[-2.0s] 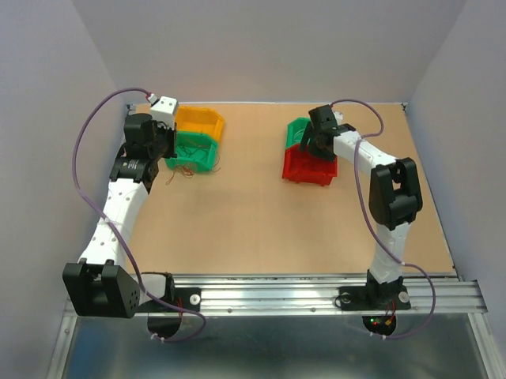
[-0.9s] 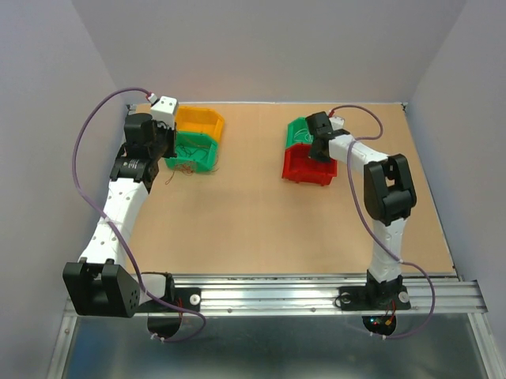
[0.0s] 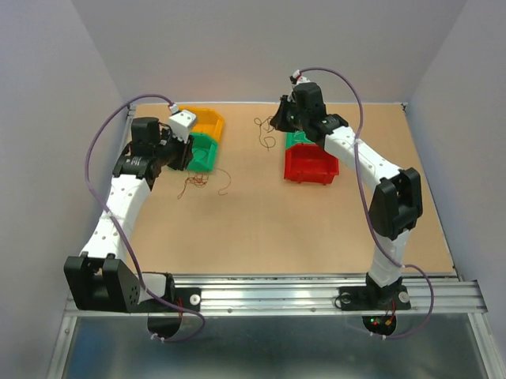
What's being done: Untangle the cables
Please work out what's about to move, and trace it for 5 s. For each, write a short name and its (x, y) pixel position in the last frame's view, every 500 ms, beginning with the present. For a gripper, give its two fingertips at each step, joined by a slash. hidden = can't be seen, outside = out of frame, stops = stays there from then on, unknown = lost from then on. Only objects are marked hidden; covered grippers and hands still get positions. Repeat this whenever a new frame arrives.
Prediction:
thin black cable: (265, 132) (246, 127) (232, 143) (231, 153) (229, 154) (220, 145) (204, 141) (189, 142) (186, 149) stops
thin reddish-brown cable: (202, 182) (209, 202) stops
thin red cable: (197, 181) (206, 199) stops
robot's left gripper: (185, 152)/(194, 157) (192, 130)/(212, 148) (216, 127)/(230, 148) (229, 134)/(234, 141) (227, 130)/(236, 144) (229, 138)/(229, 138) (209, 125)/(209, 125) (195, 127)/(195, 127) (181, 133)/(195, 152) (182, 149)/(193, 172) (211, 184)/(215, 201)
robot's right gripper: (272, 122)/(272, 122) (252, 117)/(252, 117) (234, 132)/(234, 132) (226, 138)/(226, 138) (226, 135)/(226, 135) (226, 137)/(235, 132) (245, 137)/(259, 134) (248, 143)/(262, 141) (245, 146)/(259, 144) (243, 152)/(256, 149) (247, 152)/(260, 150)

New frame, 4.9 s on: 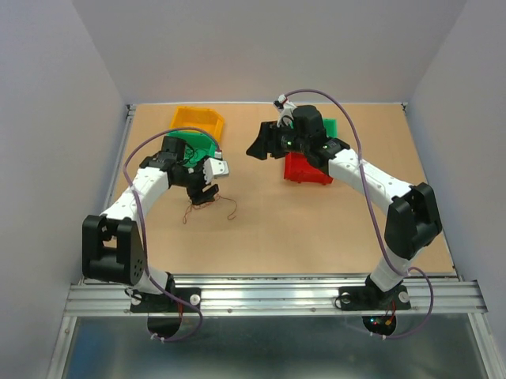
thin reddish-brown cable: (209, 202) (210, 204) (213, 205) (228, 193) (235, 187) (236, 192) (211, 196) (181, 183) (178, 174) (188, 177) (191, 180)
thin red cable: (206, 199) (206, 201) (208, 202) (225, 191) (235, 185) (236, 189) (268, 181) (293, 173) (303, 165) (310, 157) (315, 154)
robot's left gripper: (210, 182)/(214, 200) (213, 198)/(215, 203) (216, 200)/(216, 200) (231, 177)/(231, 177) (244, 174)/(244, 174) (245, 180)/(245, 180) (224, 166)/(224, 166) (161, 142)/(161, 142) (184, 148)/(184, 148) (194, 154)/(194, 154) (195, 156)/(195, 156)
robot's right gripper: (247, 152)/(260, 149) (250, 159)/(263, 156) (246, 157)/(256, 154) (248, 204)/(256, 199) (242, 202)/(249, 191) (241, 189)/(241, 188) (265, 181)/(265, 181) (302, 174)/(302, 174) (293, 174)/(293, 174) (307, 157)/(307, 157) (320, 152)/(320, 152)

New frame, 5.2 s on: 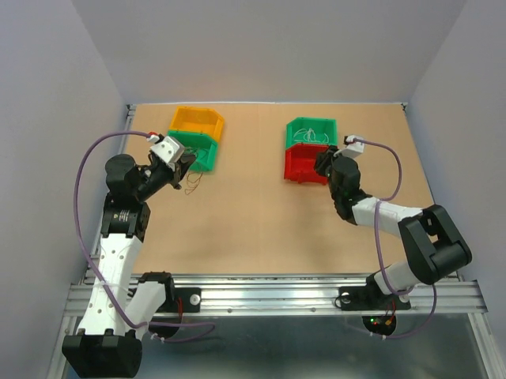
thin reddish-brown cable: (193, 181) (201, 182) (214, 178) (223, 177) (224, 176) (225, 176) (226, 177) (232, 182) (250, 182) (266, 163) (277, 154)
robot's left gripper: (195, 156)/(195, 156) (207, 159)/(207, 159) (227, 162)/(227, 162) (229, 165)/(229, 165) (230, 166)/(230, 166) (229, 167)/(229, 167) (229, 168)/(229, 168) (216, 154)/(216, 154) (227, 170)/(227, 170) (228, 171)/(238, 181) (211, 157)/(227, 170)
robot's right gripper: (319, 152)/(325, 153) (285, 162)/(301, 157) (228, 214)/(234, 194) (221, 211)/(230, 194) (222, 199)/(233, 184) (220, 189)/(232, 173) (213, 183)/(216, 179) (222, 190)/(222, 190) (245, 170)/(245, 170) (271, 130)/(271, 130) (276, 127)/(276, 127)

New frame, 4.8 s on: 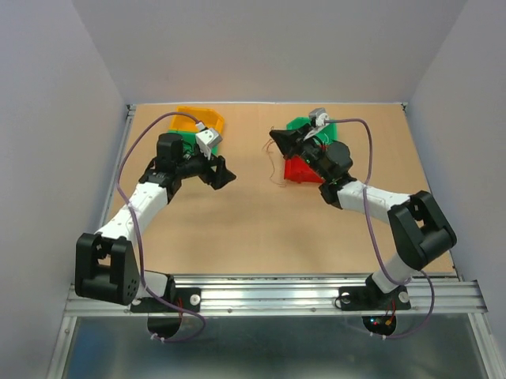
thin reddish-brown cable: (274, 158) (280, 149) (286, 141) (304, 152) (311, 161) stops
robot's left gripper: (222, 162)/(235, 176) (205, 152)/(223, 165) (203, 150)/(221, 163) (204, 150)/(221, 164) (204, 150)/(222, 164) (204, 150)/(221, 164) (204, 151)/(221, 164) (204, 152)/(221, 166) (201, 150)/(219, 166) (183, 148)/(208, 161) (164, 154)/(194, 163)
robot's right gripper: (271, 130)/(271, 130) (288, 118)/(288, 118) (288, 122)/(288, 122) (300, 139)/(300, 139) (313, 147)/(313, 147) (314, 156)/(314, 156) (311, 160)/(311, 160) (308, 158)/(317, 159) (302, 141)/(318, 142) (320, 158)/(344, 155) (347, 166)/(373, 164)

